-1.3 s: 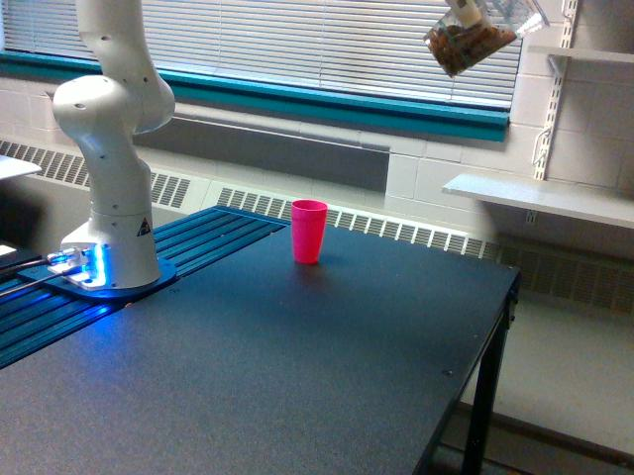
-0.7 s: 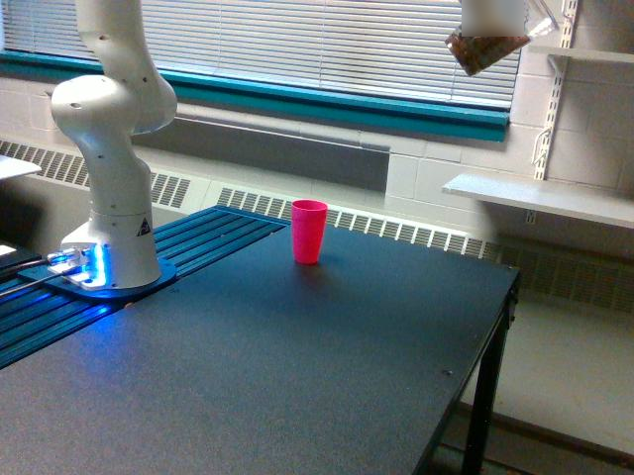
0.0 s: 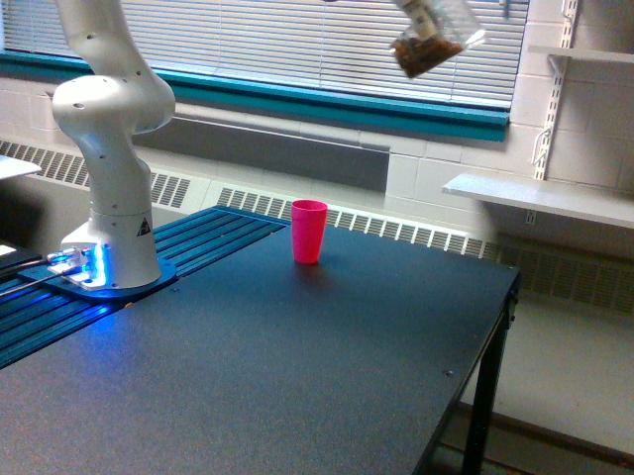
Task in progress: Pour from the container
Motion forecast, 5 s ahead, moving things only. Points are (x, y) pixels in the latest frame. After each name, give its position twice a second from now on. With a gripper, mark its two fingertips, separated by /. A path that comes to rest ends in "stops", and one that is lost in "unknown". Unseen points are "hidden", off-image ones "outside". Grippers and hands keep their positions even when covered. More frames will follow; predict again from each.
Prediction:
clear plastic cup: (436, 32) (398, 61) (369, 80) (345, 97) (327, 113) (314, 129) (303, 142) (295, 155) (289, 167) (286, 175) (290, 178)
brown snack pieces: (423, 54) (383, 79) (354, 97) (330, 113) (313, 127) (300, 142) (291, 153) (284, 163) (279, 174) (281, 183) (289, 188)
gripper: (444, 41)/(445, 42) (398, 67)/(400, 67) (368, 88)/(370, 89) (341, 101)/(343, 102) (323, 123)/(325, 123) (309, 137)/(311, 137) (301, 146)/(302, 146) (293, 157)/(295, 157) (284, 170)/(286, 169) (282, 176)/(284, 176) (285, 180)/(286, 180)

